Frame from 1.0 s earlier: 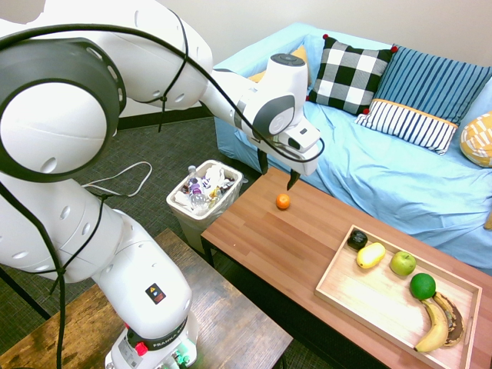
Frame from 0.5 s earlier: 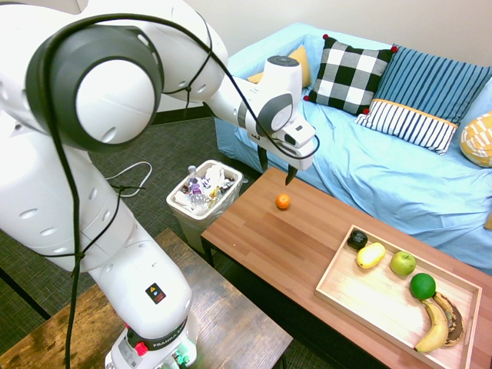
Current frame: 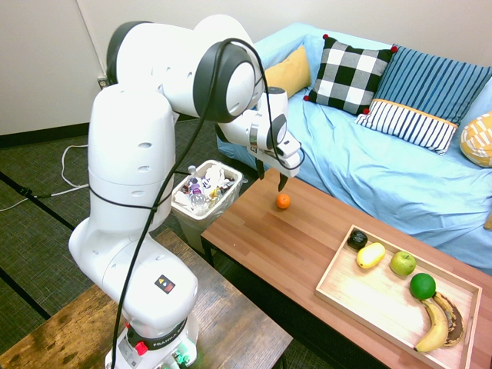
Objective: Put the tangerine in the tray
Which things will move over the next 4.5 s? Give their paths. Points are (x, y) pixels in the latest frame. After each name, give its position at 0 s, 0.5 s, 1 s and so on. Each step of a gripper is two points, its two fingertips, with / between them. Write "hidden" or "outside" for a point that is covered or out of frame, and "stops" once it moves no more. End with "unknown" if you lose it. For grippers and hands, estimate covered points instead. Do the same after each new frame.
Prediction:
orange tangerine: (283, 201) (283, 201) (283, 201) (283, 201) (285, 197) (318, 201) (359, 253) (382, 292) (377, 296) (376, 297)
gripper: (281, 186)/(264, 175) (286, 201)/(271, 190) (290, 207)/(276, 196) (289, 207)/(278, 197) (286, 201)/(279, 195) (326, 198)/(318, 191) (376, 253)/(367, 242) (387, 298)/(379, 285) (381, 303)/(374, 291) (380, 303)/(372, 290)

